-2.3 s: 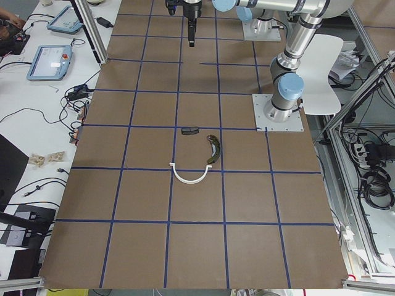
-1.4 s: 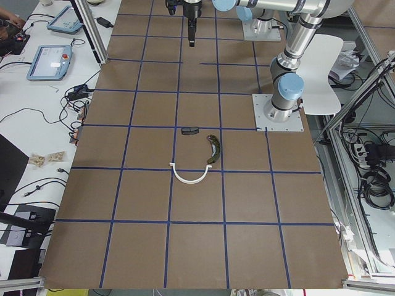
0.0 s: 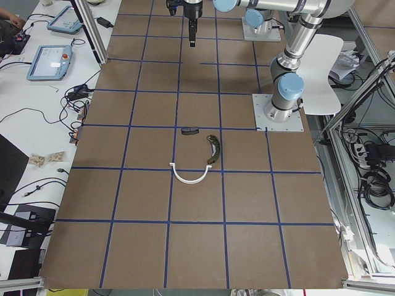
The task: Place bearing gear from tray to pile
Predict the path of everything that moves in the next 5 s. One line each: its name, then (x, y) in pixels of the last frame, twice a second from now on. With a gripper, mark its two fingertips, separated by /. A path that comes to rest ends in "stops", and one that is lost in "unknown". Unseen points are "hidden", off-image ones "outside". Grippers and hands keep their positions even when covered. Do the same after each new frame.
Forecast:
small black bearing gear: hidden hidden hidden (187, 52) (187, 57) (187, 63) stops
robot's left gripper: (193, 47)/(193, 35) (193, 47)/(193, 35) (193, 47)/(194, 35) (193, 48)/(194, 36) (194, 48)/(194, 36) (192, 49)/(193, 36) (185, 51)/(187, 39) (189, 62)/(190, 51) (190, 68)/(191, 58) (190, 69)/(190, 61) (188, 69)/(188, 61)
robot's right gripper: outside outside (187, 33)/(187, 31) (188, 59)/(189, 57) (186, 54)/(187, 48) (183, 16)/(184, 8) outside outside outside outside outside

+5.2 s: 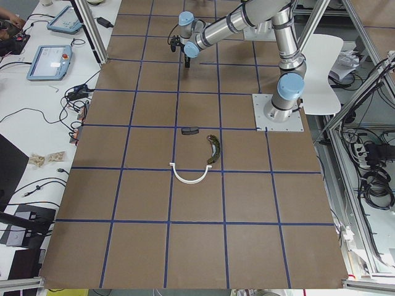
small black bearing gear: (187, 65) (183, 81) (180, 97) (178, 112) (181, 123) (184, 135) (186, 142) stops
small black bearing gear: hidden hidden hidden hidden hidden hidden (186, 43) (186, 57) (185, 65) stops
robot's left gripper: (188, 68)/(188, 62) (188, 66)/(188, 63) (180, 87)/(181, 83) (182, 123)/(183, 118) (185, 140)/(187, 135) (183, 143)/(185, 133) (178, 129)/(182, 118) (178, 100)/(179, 89) (182, 77)/(181, 66) (190, 65)/(189, 55) (189, 66)/(188, 57)
robot's right gripper: outside outside outside outside outside (192, 13)/(191, 12) (186, 48)/(186, 47) (186, 61)/(186, 58) (178, 37)/(179, 30) outside outside

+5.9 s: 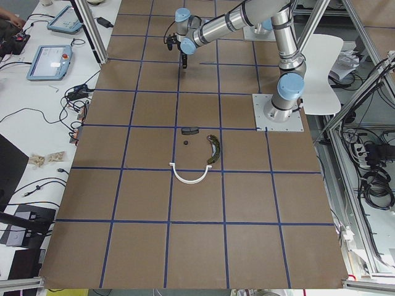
small black bearing gear: (185, 65) (184, 66) (182, 69) (179, 100) (175, 130) (174, 149) (179, 149) (182, 149) (185, 148) stops
robot's left gripper: (185, 68)/(184, 61) (185, 68)/(185, 64) (184, 67)/(184, 64) (177, 80)/(178, 77) (175, 127)/(176, 123) (178, 151)/(180, 147) (184, 152)/(185, 148) (185, 149)/(186, 146) (184, 150)/(187, 143) (183, 147)/(186, 136) (174, 121)/(178, 110)

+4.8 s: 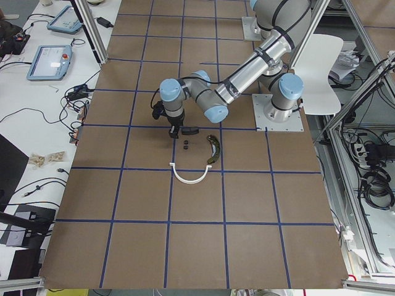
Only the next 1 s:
robot's left gripper: (177, 136)/(181, 125) (172, 101)/(176, 90) (179, 58)/(180, 46)

